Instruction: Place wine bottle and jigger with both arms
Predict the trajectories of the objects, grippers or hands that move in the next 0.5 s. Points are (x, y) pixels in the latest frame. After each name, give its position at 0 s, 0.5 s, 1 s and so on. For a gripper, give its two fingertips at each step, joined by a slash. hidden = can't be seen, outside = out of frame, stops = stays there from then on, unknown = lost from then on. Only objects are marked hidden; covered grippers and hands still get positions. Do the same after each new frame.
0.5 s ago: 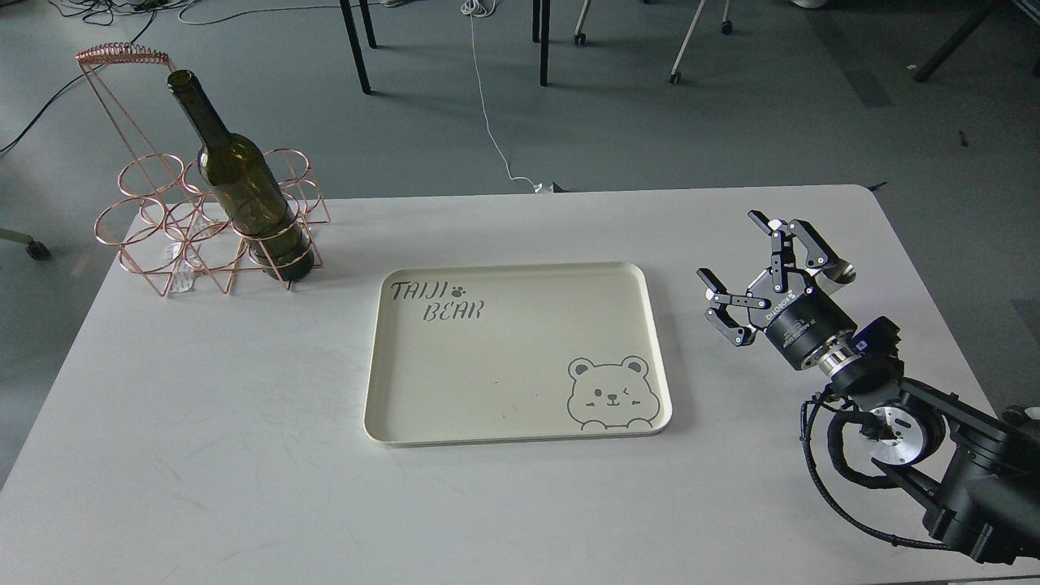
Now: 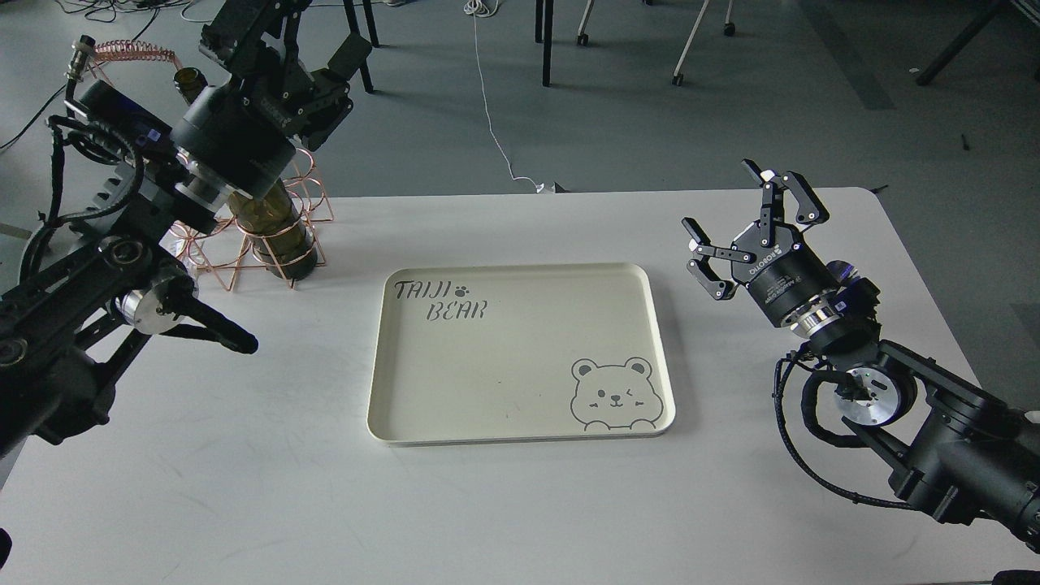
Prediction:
robot's left gripper: outside/(361, 31) (321, 171)/(368, 225)

